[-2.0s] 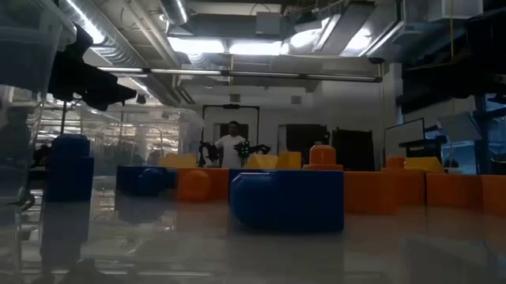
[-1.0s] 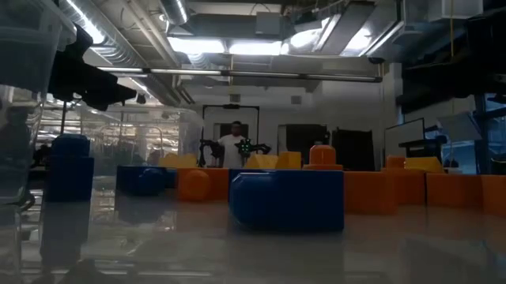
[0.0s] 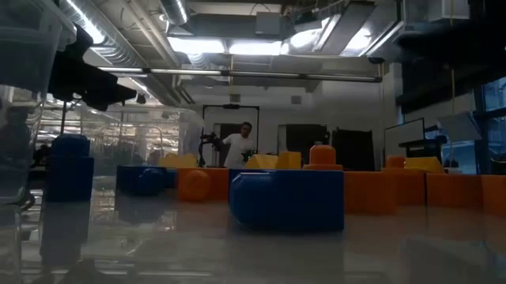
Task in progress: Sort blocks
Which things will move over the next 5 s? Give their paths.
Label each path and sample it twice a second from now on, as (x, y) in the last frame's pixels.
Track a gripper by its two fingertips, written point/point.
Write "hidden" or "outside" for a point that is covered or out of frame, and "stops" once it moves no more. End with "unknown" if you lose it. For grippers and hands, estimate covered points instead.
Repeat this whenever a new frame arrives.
robot's right gripper: (396, 43)/(395, 43) (394, 31)/(394, 29) (396, 40)/(390, 34) (392, 88)/(386, 85) (377, 136)/(370, 135) (380, 153)/(372, 152) (376, 157)/(368, 155) (371, 164)/(364, 161) (356, 168)/(350, 164) (341, 168)/(337, 163) (340, 173)/(336, 167)

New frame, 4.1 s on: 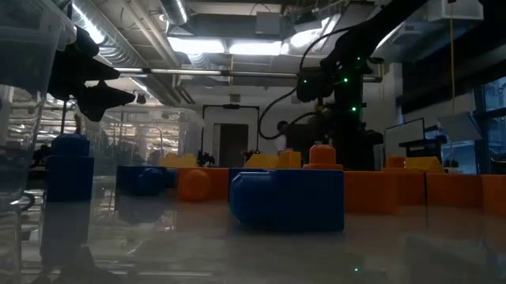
yellow block: hidden hidden hidden hidden (342, 171) (316, 148) (273, 114) (221, 95) (169, 77) (169, 101) (158, 160)
robot's right gripper: (350, 168)/(345, 164) (339, 168)/(335, 164) (338, 173)/(335, 167) (336, 177)/(334, 173) (342, 168)/(342, 167) (326, 152)/(326, 152) (269, 93)/(269, 93) (205, 60)/(205, 60) (180, 80)/(180, 79) (180, 88)/(181, 86) (181, 82)/(185, 76)

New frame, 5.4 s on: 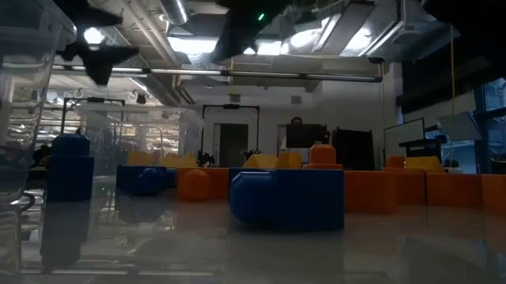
small blue block: hidden hidden hidden hidden hidden hidden hidden hidden (145, 178) (147, 133) (149, 38)
robot's left gripper: (138, 49)/(122, 22) (159, 50)/(146, 29) (141, 110)/(123, 103) (138, 118)/(118, 109) (138, 149)/(122, 144) (145, 162)/(132, 164) (140, 172)/(127, 175) (139, 184)/(125, 189) (135, 182)/(128, 185) (143, 141)/(138, 140) (148, 48)/(143, 35)
robot's right gripper: (215, 60)/(214, 55) outside outside (328, 21)/(324, 23) (330, 49)/(325, 52) (332, 60)/(326, 63) (332, 60)/(326, 63) (332, 61)/(326, 63) (333, 64)/(327, 65) (333, 68)/(328, 69) (307, 104)/(304, 99)

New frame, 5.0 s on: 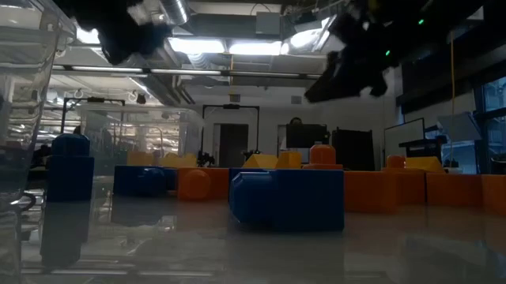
yellow block: (289, 163) (289, 163) (289, 163) (289, 163) (289, 163) (289, 163) (288, 163) (284, 158) (264, 133) (217, 59) (181, 69)
robot's left gripper: (148, 48)/(143, 35) outside outside outside outside outside outside outside (105, 10)/outside (112, 14)/outside (120, 23)/outside
robot's right gripper: (307, 104)/(304, 99) (301, 156)/(296, 145) (298, 155)/(294, 145) (298, 155)/(294, 145) (298, 156)/(294, 145) (298, 156)/(294, 145) (295, 165)/(291, 152) (285, 160)/(284, 158) (259, 122)/(258, 120) (216, 40)/(217, 39) (186, 62)/(187, 60)

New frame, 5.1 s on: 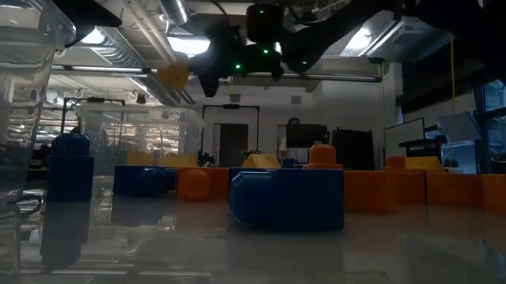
yellow block: (174, 75) (176, 80) (186, 92) (179, 135) (180, 164) stops
robot's left gripper: (120, 22)/outside (119, 23)/outside (119, 23)/outside (119, 23)/outside (126, 39)/(124, 18) (136, 87)/(138, 76) (117, 94)/(109, 80) (105, 124)/(85, 111) (88, 134)/(64, 121) (97, 139)/(76, 129) (94, 139)/(73, 128)
robot's right gripper: (182, 66)/(183, 65) (182, 75)/(184, 72) (184, 81)/(189, 73) (185, 96)/(189, 88) (191, 84)/(195, 76) (243, 32)/(241, 28) (288, 8)/(279, 8) (317, 22)/(304, 23) (330, 30)/(313, 31) stops

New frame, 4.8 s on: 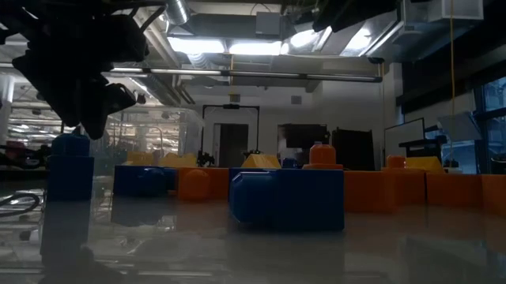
blue two-stud block: (70, 170) (68, 170) (56, 169) (49, 169) (49, 169) (50, 169) (53, 169) (107, 121) hidden hidden hidden
robot's left gripper: (96, 139)/(75, 128) (93, 142)/(71, 132) (73, 145)/(44, 134) (75, 138)/(42, 126) (67, 141)/(32, 130) (55, 164)/(15, 156) (56, 162)/(31, 156) (110, 127)/(94, 120) outside outside outside

